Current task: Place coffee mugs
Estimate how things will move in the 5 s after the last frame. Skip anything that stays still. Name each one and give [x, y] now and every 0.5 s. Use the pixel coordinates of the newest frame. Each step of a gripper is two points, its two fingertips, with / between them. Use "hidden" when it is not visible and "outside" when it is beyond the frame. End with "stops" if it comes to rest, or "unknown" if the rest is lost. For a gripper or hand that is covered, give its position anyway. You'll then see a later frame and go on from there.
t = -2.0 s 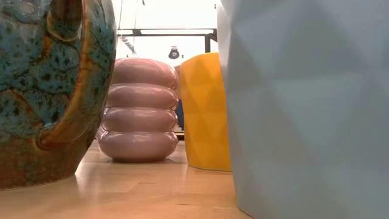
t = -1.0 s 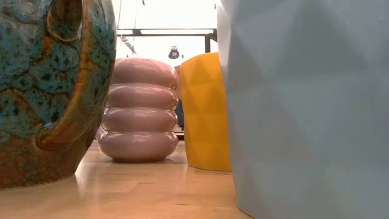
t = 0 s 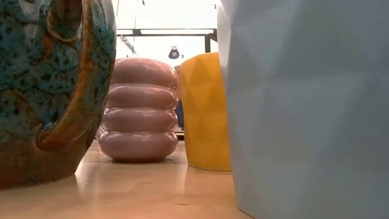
robot's left gripper: [116, 39]/[116, 35] outside outside outside outside outside outside outside outside outside outside
robot's right gripper: [316, 1]/[316, 1] [316, 11]/[316, 11] [305, 1]/[305, 1] outside outside outside outside outside stops

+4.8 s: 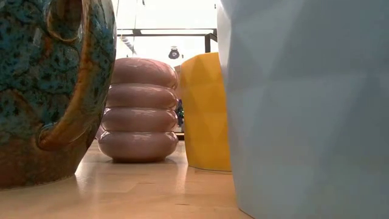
green mug: hidden hidden [133, 20] [147, 46] [150, 59] [150, 64] [149, 65] [151, 67] [154, 68] stops
robot's left gripper: outside [50, 3]/[49, 0] [119, 11]/[117, 10] [134, 46]/[133, 46] [141, 63]/[139, 64] [140, 66]/[138, 67] [141, 69]/[139, 70] [145, 67]/[140, 69] [149, 66]/[144, 68] [150, 65]/[145, 67] [147, 58]/[143, 60]

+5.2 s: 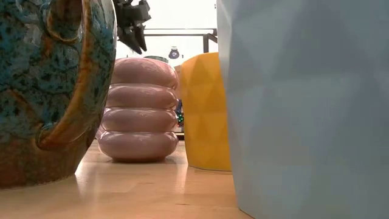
pink ribbed mug: [138, 110] [138, 110] [138, 110] [138, 110] [138, 110] [138, 110] [137, 110] [135, 109] [134, 109] [135, 106] [137, 102]
robot's left gripper: [147, 51]/[143, 54] [148, 18]/[146, 17] outside [133, 23]/[120, 15] [134, 47]/[116, 45] [136, 48]/[117, 46] [137, 65]/[117, 64] [135, 63]/[116, 60] [118, 69]/[99, 68] [108, 83]/[100, 82] [109, 81]/[105, 81]

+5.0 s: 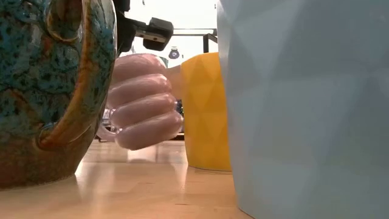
pink ribbed mug: [137, 102] [106, 64] [107, 41] [115, 46] [119, 60] [119, 67] [121, 68] stops
robot's left gripper: [109, 81]/[105, 81] [79, 31]/[75, 28] [98, 8]/[97, 6] [117, 16]/[116, 15] [119, 48]/[118, 48] [117, 55]/[116, 54] [118, 55]/[117, 54] [124, 57]/[121, 55] [123, 53]/[121, 50] [140, 34]/[140, 32] [152, 39]/[155, 36]

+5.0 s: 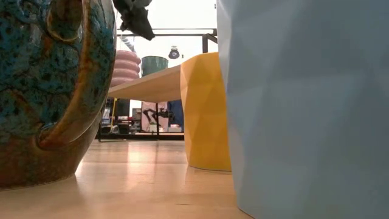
robot's left gripper: [152, 39]/[155, 36] [161, 19]/[160, 12] [162, 8]/outside outside outside outside outside outside outside [149, 18]/[148, 11] [140, 10]/[140, 3]
robot's right gripper: outside outside [256, 22]/[256, 23] [263, 68]/[266, 72] [272, 95]/[275, 97] [280, 116]/[279, 116] [279, 119]/[278, 119] [274, 111]/[274, 111] [260, 85]/[261, 85] [241, 53]/[242, 53] [216, 33]/[217, 34]

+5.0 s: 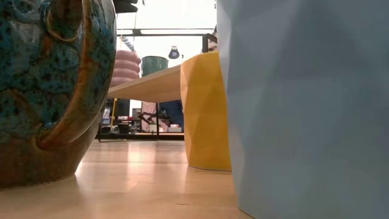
black and white patterned mug: [230, 43] [219, 43] [229, 47] [226, 49] [224, 51] [225, 52] [217, 51] [213, 51] stops
robot's left gripper: [140, 10]/[140, 3] [139, 12]/[139, 5] [139, 11]/[139, 4] [139, 11]/[139, 4] [139, 11]/[139, 4] [139, 11]/[139, 4] [139, 12]/[139, 5] [139, 12]/[139, 5] [139, 13]/[139, 6] [139, 2]/outside outside
robot's right gripper: [216, 33]/[217, 34] [209, 22]/[210, 24] [224, 28]/[224, 30] [210, 28]/[212, 29] [215, 44]/[216, 45] [214, 47]/[215, 48] [204, 43]/[208, 47] [194, 37]/[203, 47] [205, 21]/[212, 30] [221, 14]/[227, 21] [234, 35]/[240, 42]

